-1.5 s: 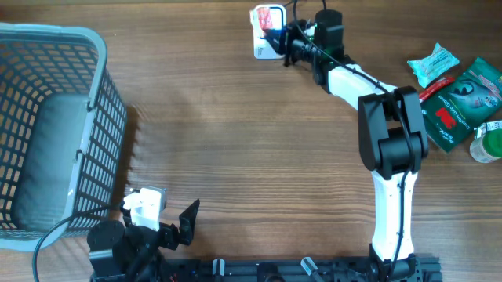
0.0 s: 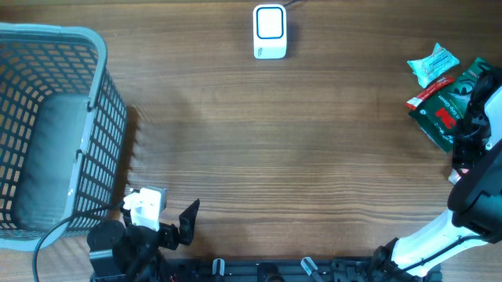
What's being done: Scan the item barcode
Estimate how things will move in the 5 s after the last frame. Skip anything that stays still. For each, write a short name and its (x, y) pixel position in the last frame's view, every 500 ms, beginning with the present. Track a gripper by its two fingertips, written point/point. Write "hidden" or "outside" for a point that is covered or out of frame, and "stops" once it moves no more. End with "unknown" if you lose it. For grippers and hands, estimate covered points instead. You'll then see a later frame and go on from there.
robot's left gripper: (157, 190)/(196, 201) (157, 190)/(196, 201) (157, 190)/(196, 201) (157, 190)/(196, 201) (157, 190)/(196, 201) (157, 190)/(196, 201) (157, 190)/(196, 201) (151, 161)/(194, 179) (148, 145)/(189, 155) (138, 148)/(179, 151) (138, 147)/(180, 151)
robot's right gripper: (466, 151)/(464, 176) (456, 58)/(478, 97) (462, 85)/(494, 117) (429, 99)/(479, 100) (387, 137)/(430, 131) (374, 140)/(409, 146) stops

